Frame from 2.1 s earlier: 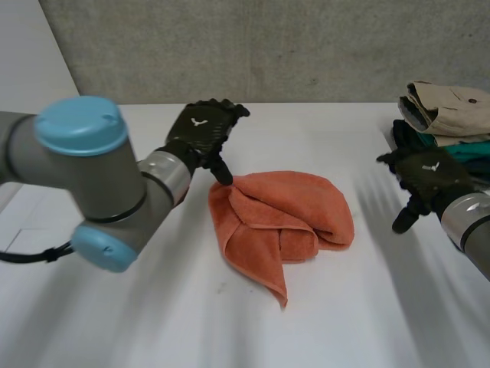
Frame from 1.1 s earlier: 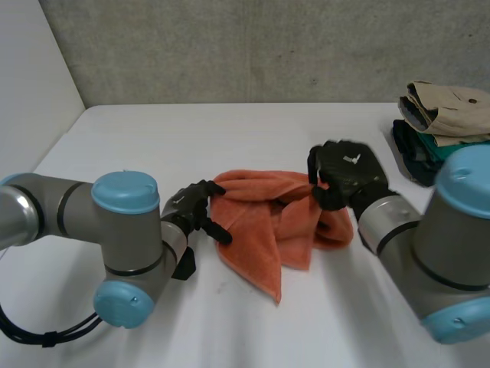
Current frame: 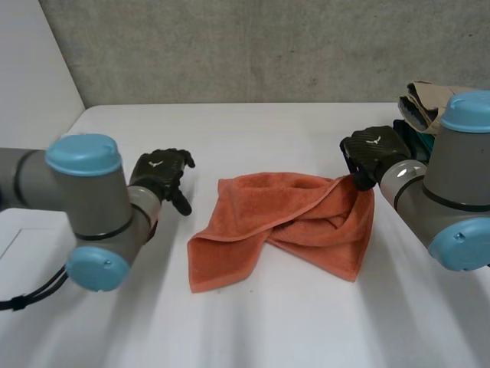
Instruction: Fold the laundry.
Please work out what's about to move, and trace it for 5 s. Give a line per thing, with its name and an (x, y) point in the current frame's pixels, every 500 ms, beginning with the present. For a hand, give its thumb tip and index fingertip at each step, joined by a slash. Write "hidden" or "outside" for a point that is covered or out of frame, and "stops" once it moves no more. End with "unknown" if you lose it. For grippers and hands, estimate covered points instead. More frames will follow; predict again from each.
orange towel: (283, 222) (288, 221) (295, 198) (286, 130) (274, 105) (265, 115) (266, 141) (267, 167) (269, 174) (271, 152) (254, 137)
left robot hand: (188, 212)/(193, 165) (204, 251)/(210, 219) (191, 188)/(195, 179) (139, 62)/(143, 51) (146, 66)/(154, 50) (144, 127)/(152, 107) (147, 157)/(156, 140) (151, 187)/(159, 173) (131, 183)/(137, 171) (76, 127)/(77, 116) (94, 109)/(97, 101)
right robot hand: (356, 181)/(351, 172) (382, 173)/(377, 163) (400, 136)/(396, 125) (411, 57)/(403, 44) (386, 65)/(379, 48) (367, 132)/(358, 112) (355, 154)/(342, 134) (343, 177)/(325, 156) (372, 173)/(354, 154) (462, 129)/(451, 117) (429, 179)/(413, 169)

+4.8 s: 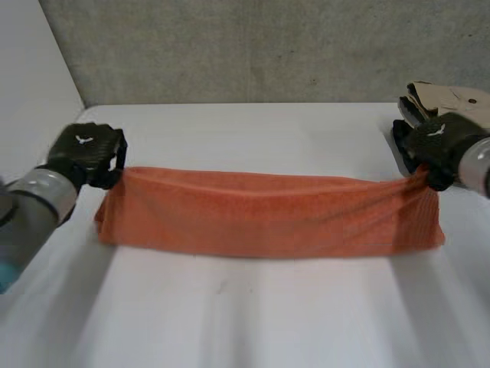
orange towel: (269, 213) (230, 23) (247, 193) (245, 192) (243, 192) (253, 222) (263, 219) (266, 201) (266, 199) (274, 198) (272, 201)
left robot hand: (118, 176)/(121, 168) (58, 8)/(61, 0) (118, 237)/(122, 222) (114, 245)/(123, 220) (106, 248)/(117, 223) (83, 271)/(90, 261) (104, 220)/(115, 206) (139, 170)/(157, 133) (144, 171)/(166, 113) (143, 187)/(165, 125) (161, 194)/(185, 129)
right robot hand: (429, 179)/(413, 169) outside (382, 212)/(374, 194) (387, 212)/(380, 196) (392, 213)/(385, 198) (417, 255)/(394, 234) (424, 223)/(405, 203) (404, 176)/(395, 142) (397, 205)/(386, 155) (424, 221)/(415, 194) (392, 228)/(377, 193)

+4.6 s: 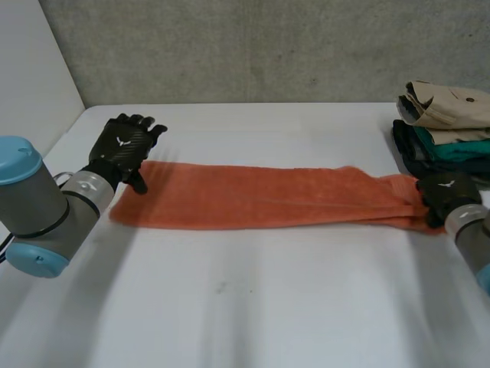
orange towel: (276, 198) (271, 202) (267, 207) (271, 210) (257, 205) (259, 221) (259, 223) (256, 212) (253, 202) (264, 153) (323, 70)
left robot hand: (143, 191)/(165, 128) (165, 194)/(190, 129) (187, 198)/(215, 129) (199, 206)/(226, 137) (181, 215)/(203, 146) (237, 192)/(251, 120) (214, 249)/(220, 186) (229, 215)/(252, 147) (243, 181)/(284, 108) (247, 154)/(297, 73) (244, 151)/(291, 66)
right robot hand: (431, 222)/(423, 201) (382, 229)/(365, 191) (333, 236)/(308, 182) (324, 221)/(299, 167) (249, 226)/(220, 192) (291, 199)/(276, 129) (302, 238)/(279, 181) (288, 214)/(267, 170) (273, 190)/(256, 160) (283, 144)/(269, 116) (350, 65)/(342, 37)

